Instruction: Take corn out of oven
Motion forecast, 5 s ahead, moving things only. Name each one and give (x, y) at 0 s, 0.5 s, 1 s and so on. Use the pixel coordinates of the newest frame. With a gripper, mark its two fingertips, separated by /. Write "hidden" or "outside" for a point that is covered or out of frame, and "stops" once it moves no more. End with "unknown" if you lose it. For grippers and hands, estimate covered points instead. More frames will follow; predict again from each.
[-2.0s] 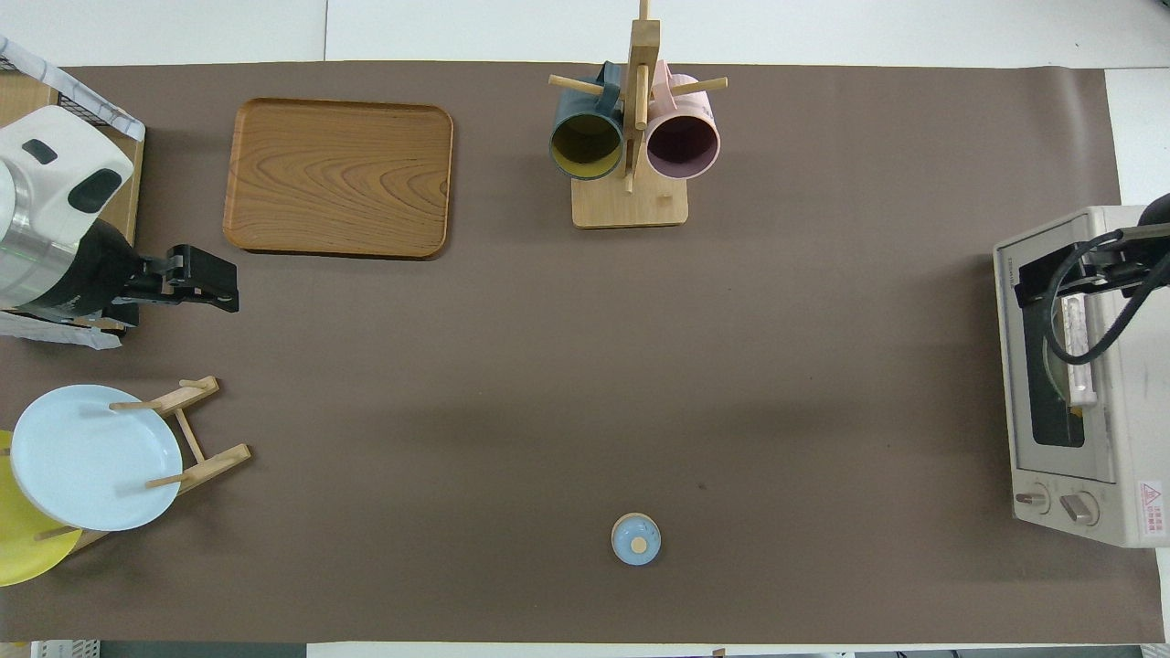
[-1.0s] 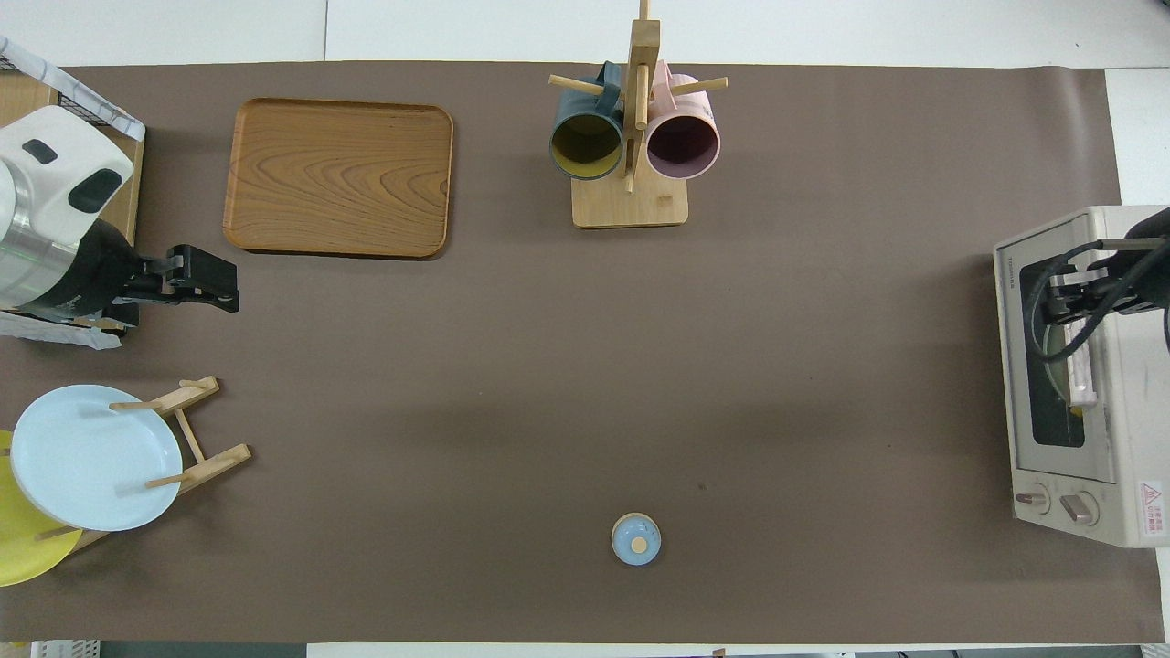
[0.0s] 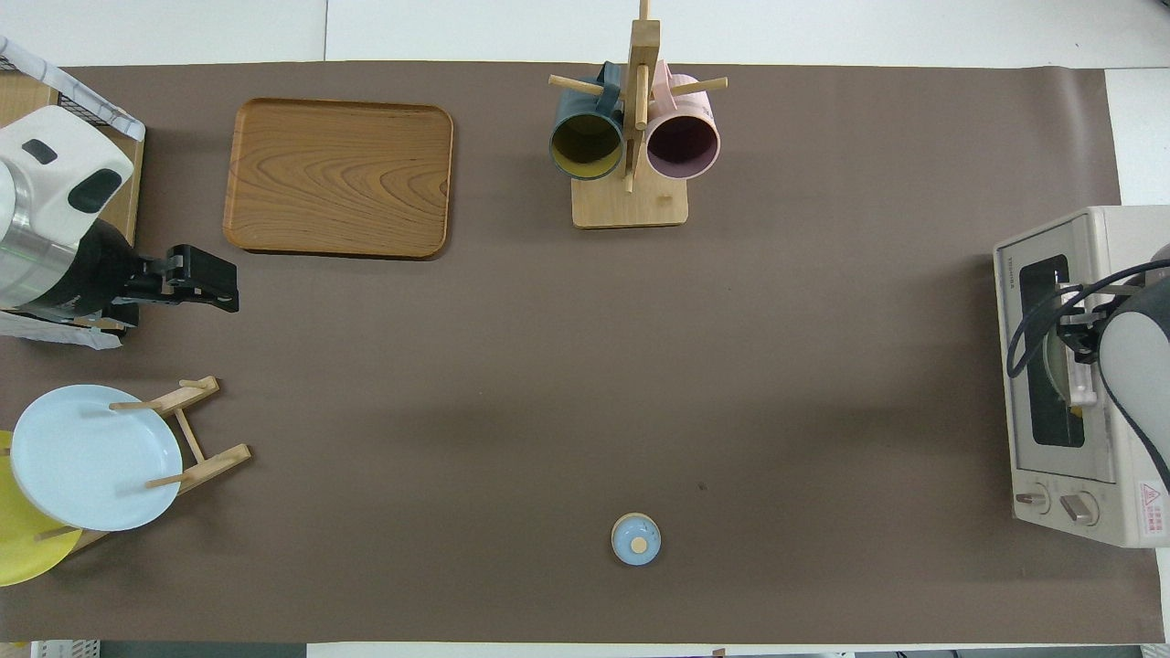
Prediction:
toaster oven door: (1055, 347) (1055, 347) (1055, 347) (1016, 351) (977, 354) (957, 356) stops
robot's right gripper: (1084, 350)/(1083, 350) (1078, 358)/(1077, 358) (1078, 358)/(1077, 358) (1006, 358)/(1005, 358) (920, 358)/(920, 358) (886, 360)/(886, 360) (875, 361)/(874, 361) (840, 354)/(839, 354) (879, 333)/(864, 333) (984, 333)/(953, 333) (1009, 337)/(980, 338)

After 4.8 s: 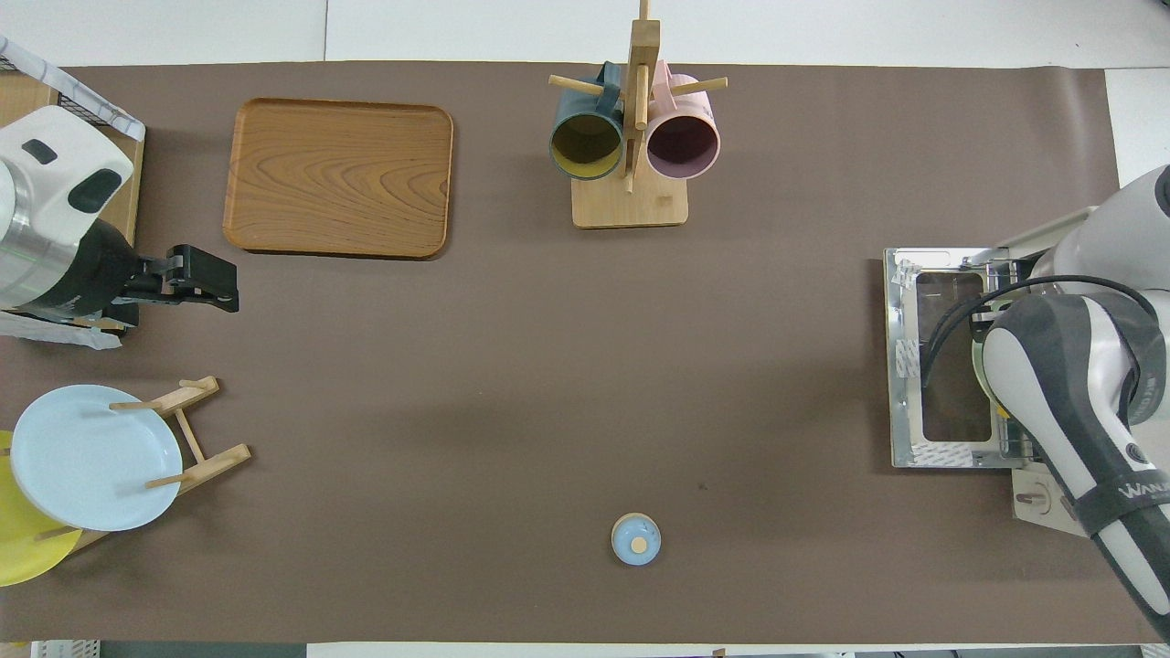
light green plate: (1057, 360) hidden hidden (1053, 347) hidden (852, 358) (716, 364) hidden hidden hidden (623, 375)
yellow corn cob: (1042, 351) hidden hidden hidden hidden (848, 355) (727, 366) hidden hidden hidden (620, 380)
robot's left gripper: (223, 295)/(128, 310) (223, 295)/(128, 310) (223, 295)/(128, 310) (222, 292)/(127, 307) (223, 292)/(127, 307) (216, 287)/(121, 303) (205, 273)/(110, 290) (200, 265)/(105, 283) (200, 264)/(106, 282) (244, 272)/(152, 284) (454, 303)/(373, 304)
robot's right gripper: (1017, 338)/(986, 338) (1001, 332)/(973, 332) (991, 337)/(965, 338) (980, 346)/(974, 346) (951, 344)/(949, 345) (832, 344)/(829, 344) (619, 360)/(617, 361) (563, 371)/(561, 371) (594, 355)/(555, 356) (753, 321)/(736, 321) (818, 343)/(817, 343)

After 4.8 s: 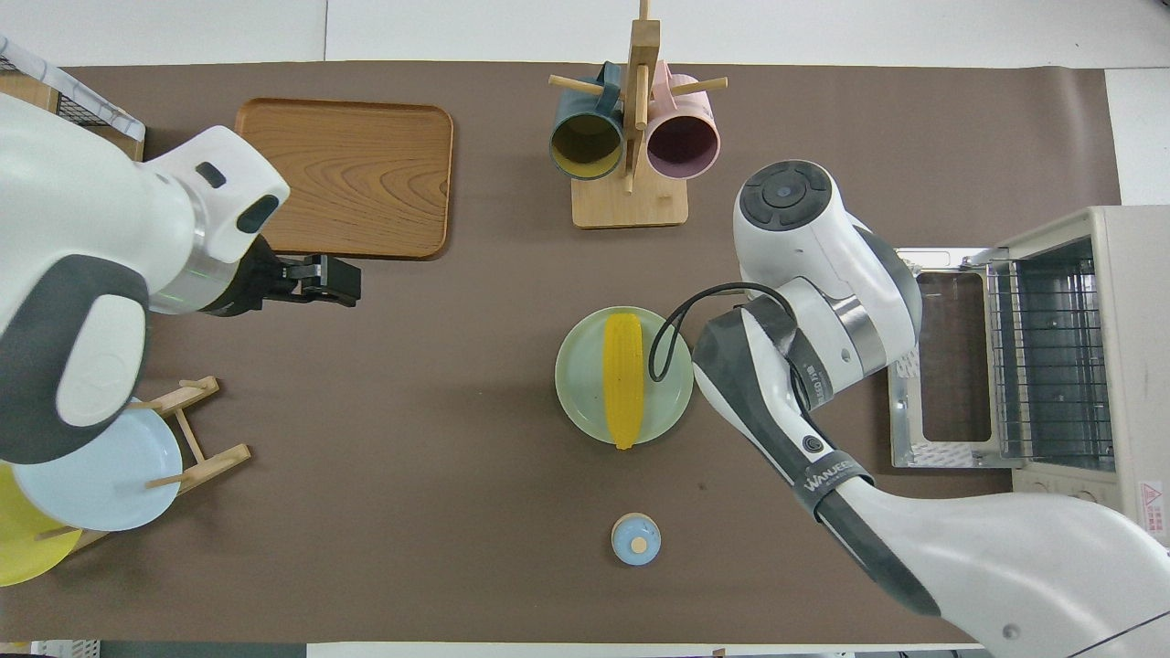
toaster oven door: (949, 358) (949, 358) (949, 358) (949, 358) (987, 354) (1030, 350) (1053, 347) stops
yellow corn cob: (623, 380) (617, 380) (616, 380) (619, 380) (613, 370) (605, 358) (514, 287) (375, 195) (328, 154) (335, 154) (343, 157)
robot's left gripper: (349, 289)/(262, 294) (561, 320)/(486, 321) (639, 351)/(573, 353) (642, 355)/(577, 356) (641, 356)/(579, 361) (628, 356)/(592, 360) (537, 257)/(497, 267) (364, 167)/(325, 177) (340, 126)/(304, 135) (347, 135)/(313, 141) (355, 134)/(307, 140)
robot's right gripper: (793, 336)/(785, 336) (829, 352)/(828, 352) (853, 359)/(852, 359) (878, 357)/(877, 357) (890, 355)/(888, 356) (1007, 347)/(1001, 348) (1088, 350)/(1061, 354) (1111, 343)/(1072, 346) (1096, 336)/(1042, 340) (1126, 321)/(1026, 330) (1124, 316)/(1023, 326)

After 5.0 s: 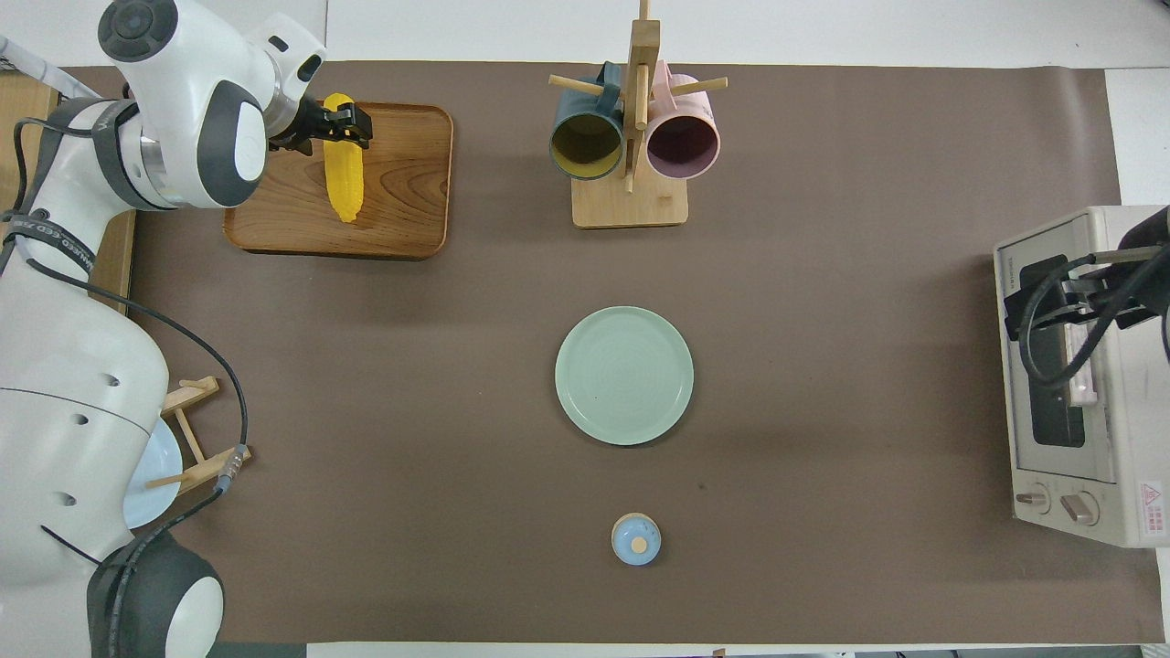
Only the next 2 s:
robot's left gripper: (356, 133)/(304, 140) (325, 126)/(257, 135) (236, 197)/(150, 211) (224, 300)/(133, 317) (242, 312)/(149, 324)

